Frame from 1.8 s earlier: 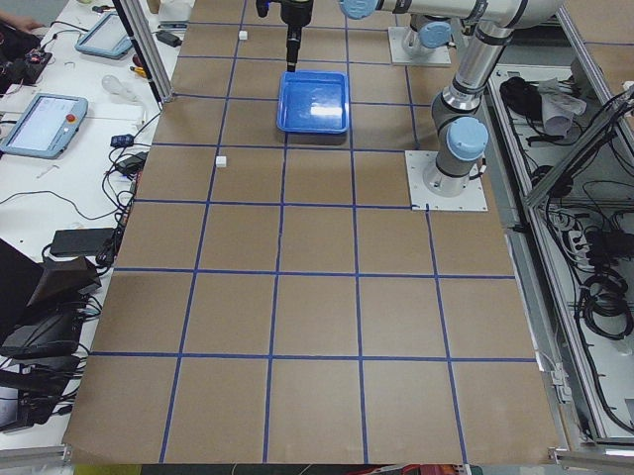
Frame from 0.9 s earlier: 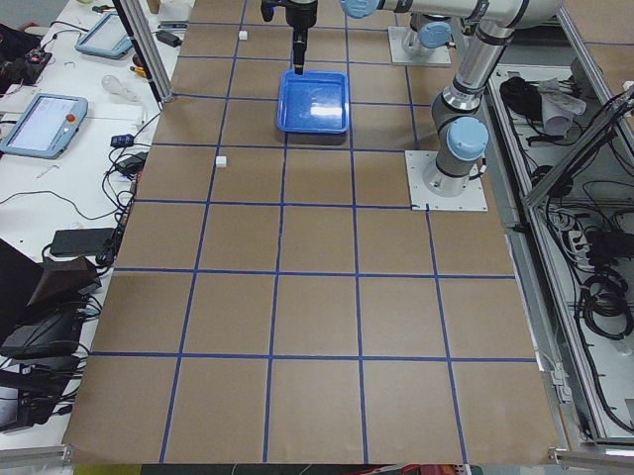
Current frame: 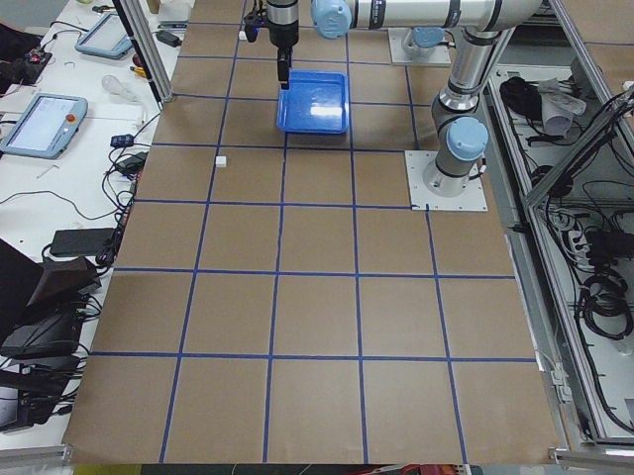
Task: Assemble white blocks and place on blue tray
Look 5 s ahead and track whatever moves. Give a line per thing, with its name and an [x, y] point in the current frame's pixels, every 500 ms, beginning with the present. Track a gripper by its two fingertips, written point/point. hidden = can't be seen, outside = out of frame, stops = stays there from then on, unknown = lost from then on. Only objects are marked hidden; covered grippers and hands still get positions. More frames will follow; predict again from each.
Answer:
small white block: [221, 161] [221, 161] [221, 161] [221, 161] [221, 161] [221, 161] [221, 161] [231, 148] [245, 130] [287, 110] hidden
robot's left gripper: [286, 91]/[288, 71] [273, 106]/[275, 86] [244, 132]/[247, 113] [239, 147]/[242, 128] [228, 159]/[231, 140] [221, 172]/[224, 153] [223, 172]/[225, 157] [224, 167]/[226, 159] [248, 136]/[249, 129] [290, 116]/[290, 109] [305, 110]/[304, 103]
robot's right gripper: outside outside [261, 15]/[241, 12] [251, 30]/[231, 28] [253, 36]/[233, 34] [255, 40]/[235, 39] [254, 41]/[237, 40] [250, 42]/[242, 42] [252, 36]/[244, 36] [269, 43]/[261, 44] [291, 45]/[283, 47]

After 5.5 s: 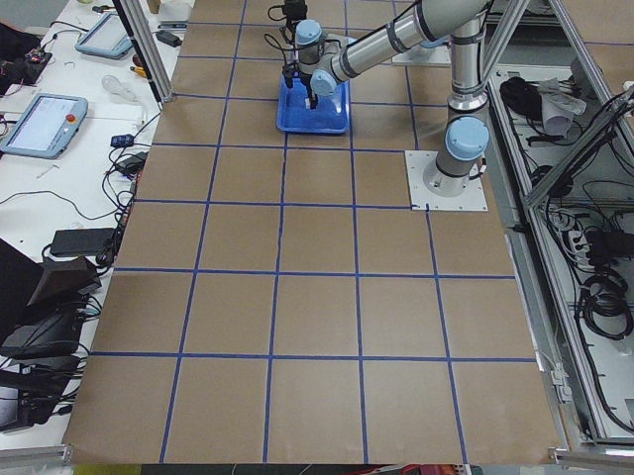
robot's right gripper: [305, 57]/[296, 58] [312, 71]/[303, 72] [316, 76]/[307, 77] [318, 79]/[310, 80] [320, 87]/[311, 88] [319, 94]/[310, 95] [319, 97]/[311, 98] [320, 100]/[311, 101] [320, 101]/[311, 102] [323, 96]/[301, 96] [311, 66]/[289, 62]

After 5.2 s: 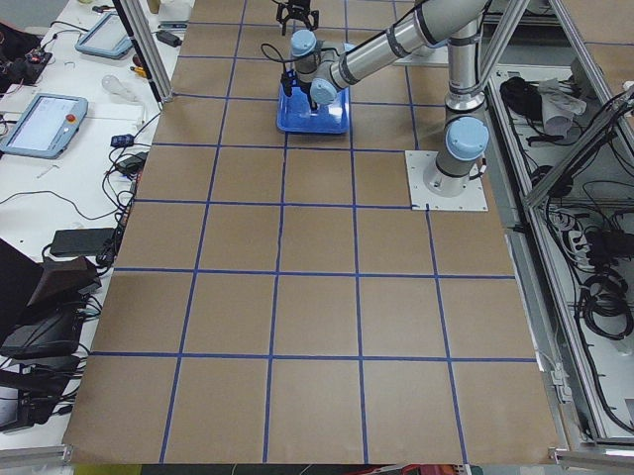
robot's left gripper: [314, 110]/[314, 110] [316, 109]/[316, 109] [316, 107]/[316, 107] [311, 103]/[311, 103] [301, 102]/[301, 102] [291, 99]/[291, 96] [289, 81]/[290, 66] [278, 77]/[281, 56] [285, 67]/[288, 46] [286, 67]/[288, 45] [284, 77]/[285, 56]
robot's right gripper: [306, 44]/[284, 39] [304, 2]/outside outside outside outside outside outside stops

